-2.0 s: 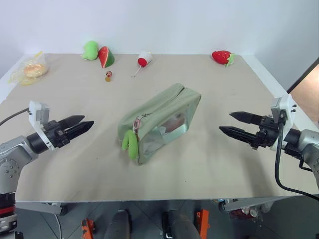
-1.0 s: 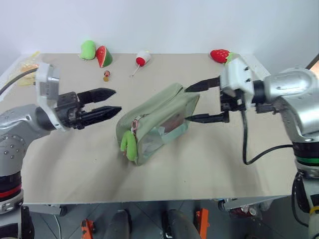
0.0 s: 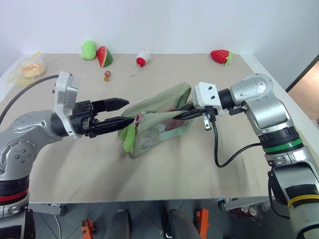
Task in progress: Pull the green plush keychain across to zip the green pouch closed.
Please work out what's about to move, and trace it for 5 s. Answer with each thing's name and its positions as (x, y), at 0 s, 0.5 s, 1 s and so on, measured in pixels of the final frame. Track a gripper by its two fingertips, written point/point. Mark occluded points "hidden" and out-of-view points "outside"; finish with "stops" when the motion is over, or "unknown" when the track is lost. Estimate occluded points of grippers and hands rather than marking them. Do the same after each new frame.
green zippered pouch: (157, 121) (175, 93) (166, 101) (161, 104) (157, 105) stops
green plush keychain: (129, 136) (135, 78) (123, 89) (116, 94) (113, 95) (113, 95) (113, 95) (113, 95) (113, 94) (112, 94) (111, 78)
left gripper: (130, 102)/(135, 119) (122, 94)/(128, 109) (122, 100)/(129, 115) (117, 102)/(123, 114) (104, 99)/(111, 108) (109, 98)/(115, 108) (106, 100)/(113, 108) (96, 103)/(105, 106) (106, 101)/(114, 105) (109, 99)/(114, 101) (107, 80)/(110, 81)
right gripper: (174, 112)/(172, 118) (188, 83)/(180, 92) (171, 88)/(166, 99) (177, 90)/(173, 102) (208, 97)/(203, 107) (198, 98)/(193, 107) (195, 99)/(189, 105) (194, 101)/(189, 105) stops

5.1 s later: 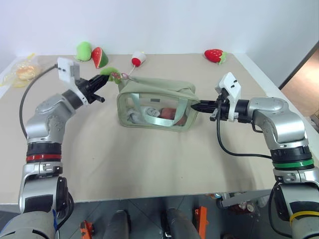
green plush keychain: (111, 74) (139, 73) (144, 76) (142, 76) (142, 76) (142, 76) (143, 77) (144, 79) stops
left gripper: (106, 75)/(110, 76) (133, 73)/(140, 79) (130, 75)/(140, 85) (114, 88)/(123, 97) (113, 99)/(122, 107) (121, 94)/(129, 99) (122, 97)/(127, 99) (123, 99)/(127, 101) (123, 101)/(127, 102) stops
right gripper: (195, 102)/(190, 106) (196, 102)/(191, 106) (196, 102)/(191, 106) (196, 102)/(191, 106) (196, 102)/(191, 106) (195, 102)/(190, 106) (190, 99)/(185, 106) (178, 92)/(172, 106) (166, 85)/(160, 106) (154, 73)/(148, 98) (149, 73)/(143, 91)

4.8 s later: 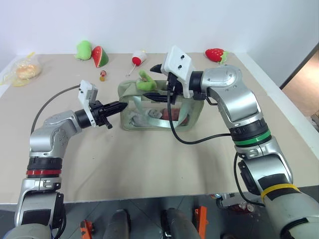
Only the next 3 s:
green plush keychain: (146, 82) (145, 79) (188, 62) (222, 78) (215, 92) (209, 106) (203, 118)
left gripper: (124, 102)/(128, 104) (123, 103)/(128, 104) (124, 103)/(129, 104) (127, 104)/(131, 106) (123, 102)/(129, 105) (119, 101)/(128, 105) (112, 101)/(120, 106)
right gripper: (150, 70)/(143, 95) (148, 78)/(144, 85) (191, 61)/(187, 67) (225, 78)/(223, 85) (223, 85)/(218, 95) (222, 93)/(213, 105) (228, 92)/(217, 103)

